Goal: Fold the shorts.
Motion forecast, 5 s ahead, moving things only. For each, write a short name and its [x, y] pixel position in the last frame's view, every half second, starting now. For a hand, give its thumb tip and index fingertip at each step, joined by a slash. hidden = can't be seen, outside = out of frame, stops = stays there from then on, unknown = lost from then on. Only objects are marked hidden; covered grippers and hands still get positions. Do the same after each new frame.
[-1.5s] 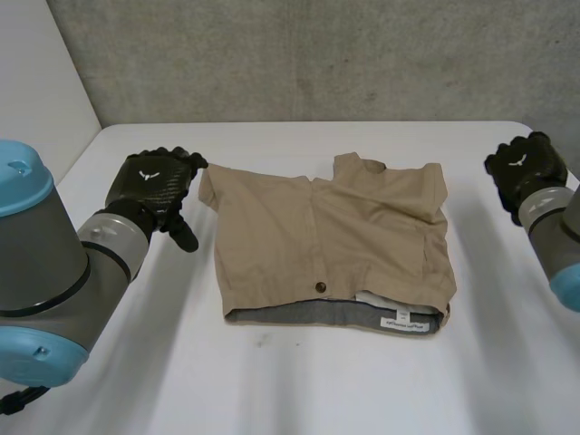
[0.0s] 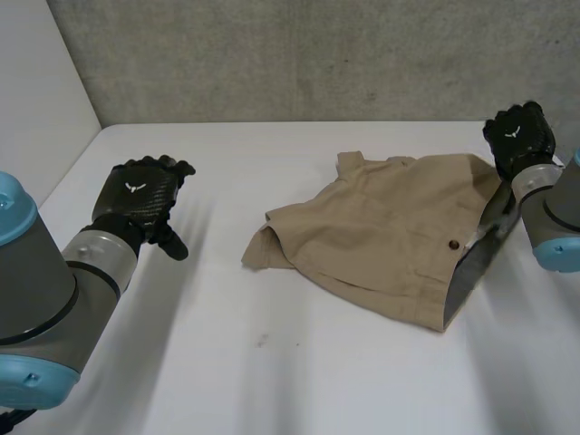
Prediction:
tan shorts: [394, 231] [398, 232] [399, 231] [356, 165] [322, 144] [288, 75] [274, 211] [278, 272] [299, 248] stops
left robot hand: [182, 256]/[192, 170] [227, 246]/[240, 169] [259, 245]/[269, 198] [195, 124]/[201, 96] [173, 55]/[171, 33] outside [191, 251]/[191, 226] [186, 342]/[189, 321] [226, 206]/[230, 183] [237, 163]/[246, 142] [220, 276]/[229, 193]
right robot hand: [504, 174]/[487, 134] [453, 290]/[431, 219] [439, 308]/[420, 264] [502, 156]/[489, 125] [466, 58]/[454, 28] outside [382, 237]/[363, 209] [416, 307]/[391, 278] [414, 236]/[398, 211] [418, 196]/[400, 136] [408, 312]/[386, 245]

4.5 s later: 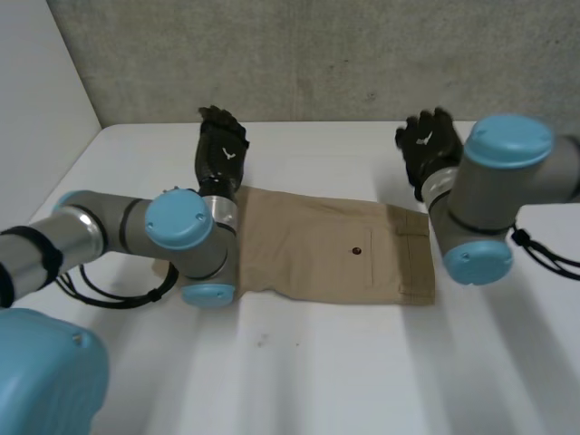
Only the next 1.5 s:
tan shorts: [301, 248] [301, 248] [317, 251] [326, 256]
left robot hand: [237, 163]/[246, 142] [220, 276]/[229, 193] [209, 239]/[212, 142] [201, 231]/[203, 129]
right robot hand: [418, 196]/[400, 136] [408, 312]/[386, 245] [466, 265]/[449, 229] [285, 224]/[268, 232]

